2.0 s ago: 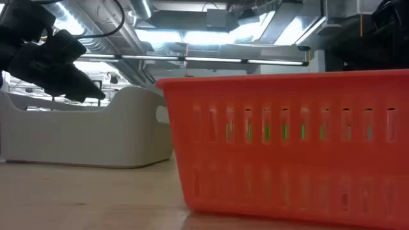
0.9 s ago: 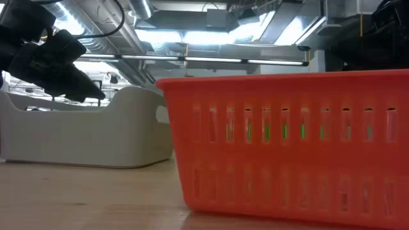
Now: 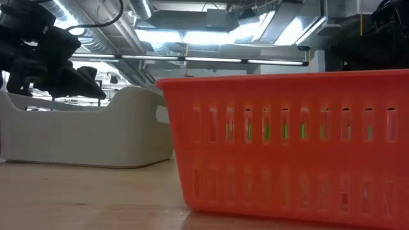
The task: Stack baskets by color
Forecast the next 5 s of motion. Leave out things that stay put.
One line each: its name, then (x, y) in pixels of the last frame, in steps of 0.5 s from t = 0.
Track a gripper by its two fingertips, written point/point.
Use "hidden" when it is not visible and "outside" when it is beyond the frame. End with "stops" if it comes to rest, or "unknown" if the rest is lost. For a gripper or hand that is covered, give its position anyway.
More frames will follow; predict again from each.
robot's left gripper: (103, 96)/(103, 96) (107, 68)/(107, 68) (102, 15)/(102, 15) (117, 27)/(117, 27) (118, 44)/(118, 44) (118, 44)/(118, 44) (118, 54)/(118, 54) (116, 65)/(116, 65) (116, 66)/(116, 66) (115, 70)/(115, 70) (115, 70)/(115, 70)
robot's right gripper: (336, 51)/(329, 54) (336, 37)/(330, 42) outside (308, 23)/(306, 26) (293, 47)/(291, 47) (286, 65)/(283, 64) (249, 89)/(247, 88) (226, 121)/(224, 122) (224, 125)/(222, 125) (221, 136)/(219, 135) (224, 141)/(222, 140)

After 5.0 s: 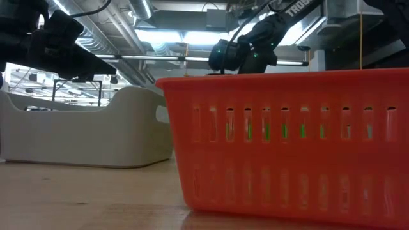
robot's right gripper: (224, 141)/(222, 140) (228, 112)/(228, 112) (259, 57)/(259, 57) (279, 96)/(279, 96) (283, 113)/(283, 113) (279, 119)/(279, 119) (279, 118)/(277, 118) (276, 118)/(276, 118) (281, 117)/(281, 117) (281, 108)/(281, 108) (284, 118)/(284, 118)

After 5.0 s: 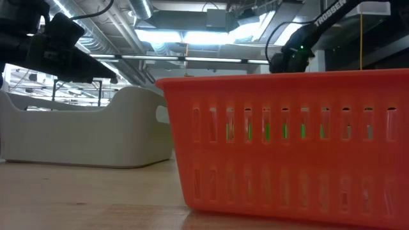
robot's right gripper: (284, 118)/(284, 118) (286, 123)/(287, 123) (278, 111)/(278, 115) (274, 119)/(274, 121) (285, 137)/(284, 138) (284, 138)/(284, 139) (284, 131)/(283, 132) (277, 125)/(277, 125) (269, 136)/(269, 135) (261, 138)/(261, 137) (268, 137)/(268, 136)

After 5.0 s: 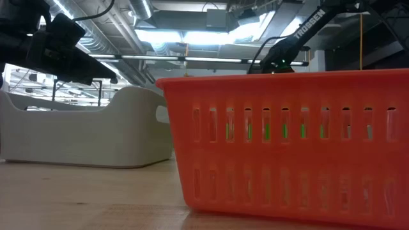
robot's left gripper: (114, 74)/(114, 74) (114, 74)/(114, 74) (113, 77)/(113, 77) (113, 77)/(113, 77) (113, 77)/(113, 77) (113, 77)/(113, 77) (118, 52)/(118, 52) (119, 65)/(119, 65) (119, 84)/(119, 84) (126, 18)/(126, 18) (151, 50)/(148, 47)
robot's right gripper: (268, 137)/(268, 136) (279, 121)/(278, 121) (294, 135)/(294, 135) (294, 141)/(294, 140) (298, 141)/(298, 140) (280, 97)/(281, 100) (323, 61)/(319, 68) (369, 37)/(354, 44) (353, 21)/(340, 30) (367, 36)/(355, 51) outside

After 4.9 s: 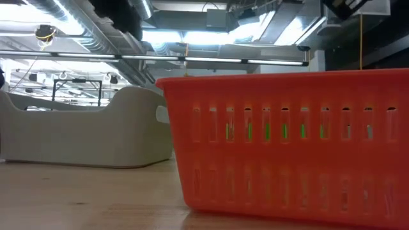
grey plastic bin with handles: (88, 129) (88, 129) (88, 129) (98, 96) (108, 63) (118, 52) (129, 72) (133, 92) (132, 101) (132, 104) (132, 109)
robot's left gripper: (144, 40)/(141, 36) (156, 101)/(151, 100) (154, 106)/(148, 104) (148, 145)/(142, 147) (149, 117)/(149, 117) (159, 52)/(159, 52) (155, 73)/(155, 73) (152, 100)/(152, 100) (150, 105)/(150, 105) (151, 110)/(151, 110) (151, 114)/(151, 114)
robot's right gripper: outside outside/(331, 6) (351, 4)/(336, 17) (345, 10)/(331, 21) (349, 18)/(335, 27) (352, 24)/(337, 32) (352, 24)/(337, 32) (350, 27)/(335, 34) stops

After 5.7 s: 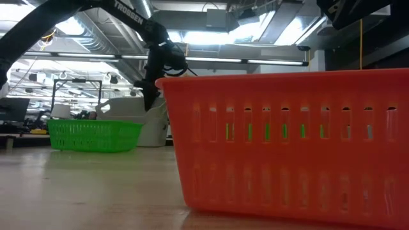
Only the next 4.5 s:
grey plastic bin with handles: (133, 115) (128, 114) (127, 115) (128, 121) (128, 126) (129, 127) stops
robot's left gripper: (148, 110)/(147, 110) (143, 108)/(142, 108) (143, 109)/(143, 109) (143, 110)/(142, 110) (147, 97)/(146, 97) (133, 116)/(132, 115) (134, 123)/(133, 123) (139, 112)/(138, 112) (146, 76)/(146, 75) (116, 71)/(115, 69)
robot's right gripper: (350, 27)/(336, 34) (350, 27)/(336, 34) (351, 28)/(336, 35) (351, 28)/(336, 35) (351, 28)/(336, 35) (351, 30)/(337, 37) (353, 33)/(339, 40) (353, 33)/(339, 40) (354, 35)/(340, 41) (352, 32)/(338, 39)

